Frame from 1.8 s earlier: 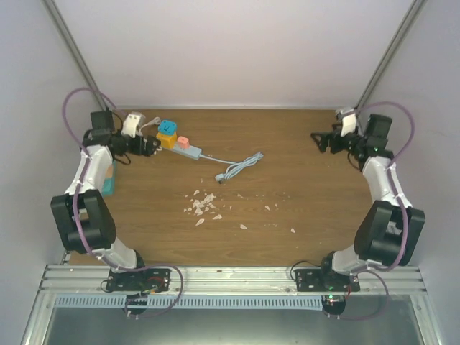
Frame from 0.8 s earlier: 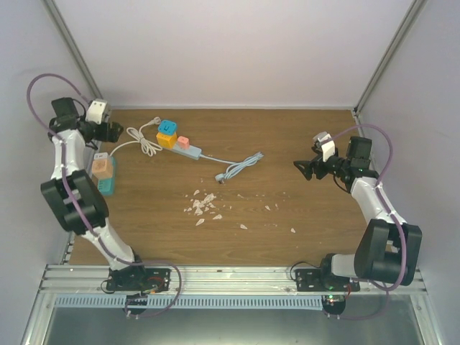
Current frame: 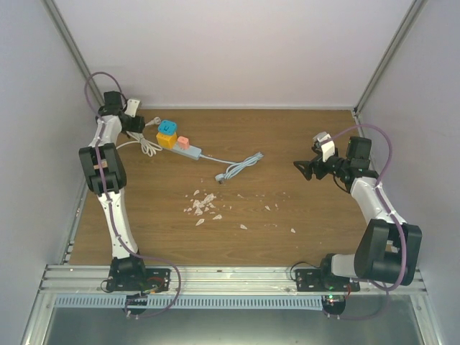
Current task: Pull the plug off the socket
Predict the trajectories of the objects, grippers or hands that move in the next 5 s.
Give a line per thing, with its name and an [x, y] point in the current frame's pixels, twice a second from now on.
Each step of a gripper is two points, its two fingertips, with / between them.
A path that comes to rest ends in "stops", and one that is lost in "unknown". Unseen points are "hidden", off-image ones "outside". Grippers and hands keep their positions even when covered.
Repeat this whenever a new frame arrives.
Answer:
teal power strip: hidden hidden [102, 175] [95, 185] [96, 193] [126, 198] [159, 203] [190, 206] [203, 206] stops
white bundled cord: [144, 139] [140, 149] [139, 162] [144, 188] [159, 208] [188, 215] [224, 219] [258, 217] [270, 215] stops
peach cube adapter: hidden hidden hidden hidden [90, 184] hidden hidden [189, 201] [202, 201] stops
white charger plug: hidden hidden hidden hidden hidden hidden hidden [202, 199] [215, 198] stops
robot's left gripper: [134, 122]/[145, 125] [133, 131]/[140, 132] [133, 152]/[139, 153] [143, 178]/[146, 179] [168, 196]/[169, 197] [196, 209]/[197, 210] [239, 214]/[240, 215] [277, 212]/[277, 213] [288, 206]/[289, 210] [272, 175]/[275, 195] [205, 162]/[214, 182]
robot's right gripper: [294, 163]/[312, 149] [294, 163]/[312, 149] [294, 164]/[311, 149] [294, 165]/[311, 150] [294, 165]/[311, 149] [294, 164]/[311, 148] [302, 160]/[321, 144] [312, 157]/[333, 142] [312, 157]/[332, 142] [313, 150]/[332, 134] [279, 147]/[291, 126]

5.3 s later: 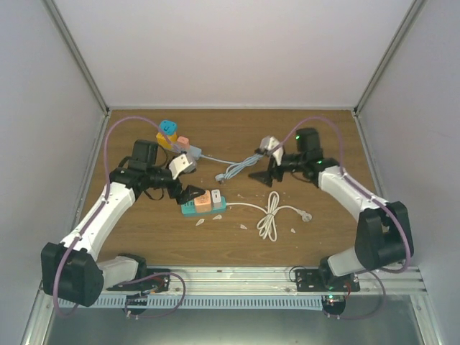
teal power strip: [203, 206] [203, 206] [204, 206] [207, 208] [215, 210] [219, 211] [220, 211] [218, 211] [216, 209] [211, 208] [211, 208]
white bundled cord: [270, 215] [270, 215] [270, 215] [272, 216] [280, 220] [285, 224] [285, 224] [284, 223] [281, 222] stops
peach cube adapter: [203, 201] [203, 201] [203, 201] [205, 202] [213, 204] [218, 206] [218, 206] [216, 205] [213, 202] [206, 189] [181, 167]
white charger plug: [216, 198] [216, 198] [216, 198] [219, 199] [227, 202] [232, 204] [232, 204] [230, 203] [227, 201] [224, 201] [224, 201]
robot's left gripper: [195, 170]/[204, 192] [190, 181]/[198, 204] [193, 185]/[199, 207] [205, 195]/[207, 209] [215, 199]/[216, 214] [217, 199]/[218, 214] [217, 198]/[219, 213] [216, 197]/[217, 212] [212, 195]/[214, 210] [209, 183]/[211, 198] [179, 161]/[185, 174]
robot's right gripper: [249, 176]/[255, 152] [234, 195]/[236, 171] [235, 199]/[236, 175] [234, 201]/[235, 177] [232, 208]/[231, 184] [230, 214]/[229, 193] [230, 212]/[230, 200] [230, 212]/[229, 199] [226, 211]/[225, 198] stops

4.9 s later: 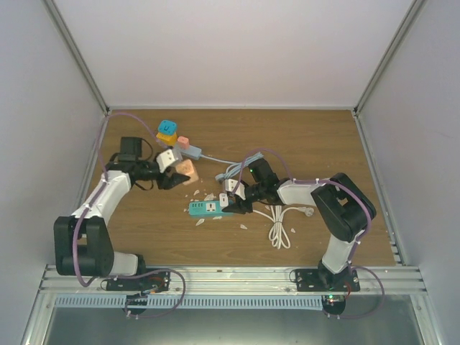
peach cube adapter: [187, 172] [167, 154] [151, 140] [141, 131] [139, 132] [134, 134] stops
robot's left gripper: [184, 164]/[189, 178] [134, 132]/[144, 139] [132, 128]/[141, 128] [135, 131]/[142, 128] [135, 132]/[142, 128] [124, 138]/[135, 131] [113, 120]/[130, 119] [157, 140]/[170, 153] [206, 176]/[210, 199] [224, 191]/[224, 211] [226, 194]/[226, 207]
robot's right gripper: [223, 210]/[223, 198] [223, 210]/[223, 198] [223, 210]/[222, 198] [222, 210]/[222, 197] [222, 210]/[222, 197] [222, 210]/[222, 197] [222, 210]/[222, 197] [228, 216]/[227, 196] stops

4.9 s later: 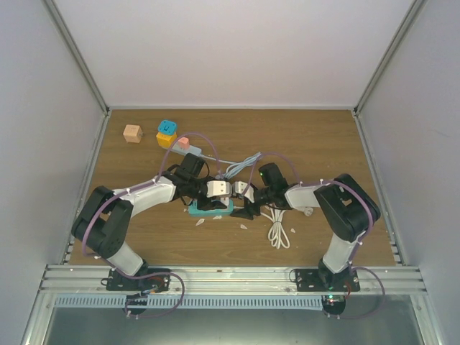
white charger plug: [224, 201] [224, 202] [221, 197] [174, 165] [147, 160] hidden hidden hidden [129, 160] hidden [129, 160]
robot's left gripper: [226, 194]/[226, 207] [226, 196]/[226, 209] [223, 191]/[223, 204] [175, 157]/[179, 169] [137, 155]/[137, 167] [128, 157]/[127, 169] [130, 152]/[129, 164] [134, 150]/[133, 167] [141, 135]/[145, 160] [180, 162]/[182, 187] [195, 193]/[194, 216]
robot's right gripper: [231, 215]/[231, 197] [228, 217]/[227, 203] [228, 216]/[227, 204] [228, 216]/[227, 204] [228, 216]/[227, 204] [228, 216]/[227, 204] [228, 216]/[227, 204] [228, 217]/[227, 203] [226, 213]/[225, 193] [246, 201]/[246, 179] [262, 221]/[262, 200]

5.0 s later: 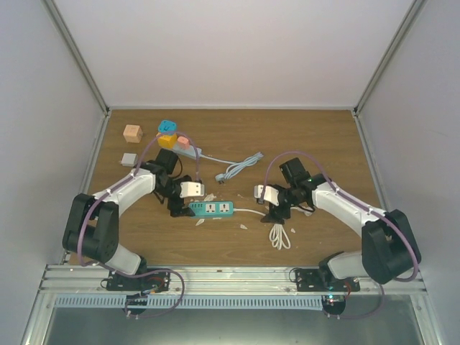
teal power strip: [211, 209] [219, 212] [246, 214] [275, 212] stops
white bundled cord: [279, 222] [286, 223] [313, 223] [342, 223] [347, 224] stops
pale blue power strip: [181, 149] [181, 149] [181, 149] [181, 149] [181, 149] [181, 149] [181, 149] [183, 149] [189, 152] [213, 159] [228, 161]
pale blue bundled cord: [239, 166] [239, 166] [239, 166] [239, 166] [239, 166] [239, 166] [239, 166] [240, 166] [245, 168] [272, 168] [288, 166]
yellow cube adapter: [167, 139] [167, 139] [167, 139] [167, 139] [167, 139] [167, 139] [167, 139] [169, 139] [175, 142] [198, 150] [212, 154]
blue square adapter: [167, 127] [167, 127] [167, 127] [167, 127] [167, 127] [167, 127] [167, 127] [169, 128] [176, 130] [199, 138] [214, 142]
small pink plug: [183, 142] [183, 142] [183, 142] [183, 142] [183, 142] [183, 142] [183, 142] [185, 143] [191, 146] [215, 152] [231, 154]
robot's left gripper: [195, 193]/[194, 215] [204, 204]/[202, 221] [234, 209]/[231, 223] [269, 206]/[266, 220] [250, 189]/[250, 209] [206, 174]/[212, 194] [196, 168]/[205, 188] stops
robot's right gripper: [262, 221]/[262, 200] [271, 230]/[270, 209] [301, 221]/[303, 201] [332, 222]/[337, 202] [314, 198]/[318, 177] [264, 174]/[268, 155] [227, 177]/[230, 159] [223, 175]/[226, 160] [237, 182]/[238, 175] [271, 183]/[273, 176] [291, 175]/[296, 163]

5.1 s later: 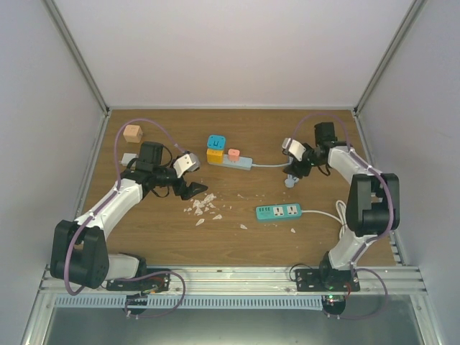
pale blue power strip: [230, 161] [230, 161] [230, 161] [229, 165] [225, 182] [224, 197] [224, 202] stops
pale blue bundled cord: [291, 165] [291, 165] [291, 165] [290, 166] [288, 173] [286, 179] stops
yellow cube adapter: [215, 155] [215, 155] [215, 155] [214, 158] [211, 177] [209, 196] [210, 202] stops
blue square adapter: [216, 142] [216, 142] [216, 142] [216, 146] [212, 164] [209, 182] [209, 189] stops
small pink plug: [234, 155] [234, 155] [233, 155] [232, 158] [230, 175] [229, 191] [229, 196] stops
robot's left gripper: [198, 168]/[206, 188] [197, 168]/[206, 187] [197, 167]/[205, 187] [190, 165]/[200, 182] [186, 156]/[198, 174] [194, 169]/[201, 186] [201, 178]/[207, 192] [206, 183]/[209, 193] [207, 184]/[208, 191] stops
robot's right gripper: [284, 172]/[290, 156] [249, 165]/[253, 147] [233, 168]/[235, 152] [230, 170]/[232, 160] [228, 189]/[229, 180] [226, 204]/[226, 195] [228, 213]/[226, 198] [228, 212]/[226, 198] [228, 212]/[226, 198] [224, 209]/[221, 190] [215, 210]/[210, 188]

